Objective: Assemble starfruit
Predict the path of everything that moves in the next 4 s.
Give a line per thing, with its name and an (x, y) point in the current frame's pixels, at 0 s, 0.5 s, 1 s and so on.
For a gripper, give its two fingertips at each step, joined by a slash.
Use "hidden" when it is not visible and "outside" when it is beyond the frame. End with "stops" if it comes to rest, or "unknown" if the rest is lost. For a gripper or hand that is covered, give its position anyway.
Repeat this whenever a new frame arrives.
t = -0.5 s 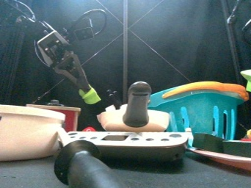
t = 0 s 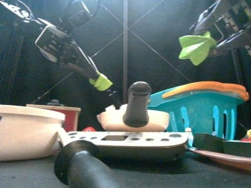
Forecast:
green toy starfruit half: (101, 82) (102, 79) (104, 76) (105, 69) (107, 58) (106, 57) (105, 56) (105, 55) (105, 54)
green toy starfruit half: (197, 48) (165, 43) (133, 38) (114, 39) (112, 41) (110, 43) (109, 44) stops
left gripper: (96, 78)/(100, 75) (96, 76)/(101, 71) (95, 74)/(102, 67) (95, 68)/(103, 60) (100, 59)/(104, 50) (100, 59)/(103, 50) (99, 58)/(103, 49) (99, 57)/(102, 48) (99, 57)/(102, 47)
right gripper: (208, 55)/(195, 36) (175, 49)/(168, 32) (141, 42)/(140, 28) (121, 42)/(123, 28) (118, 45)/(120, 30) (116, 47)/(118, 32) (115, 48)/(117, 33) (114, 49)/(116, 35) (113, 49)/(116, 37)

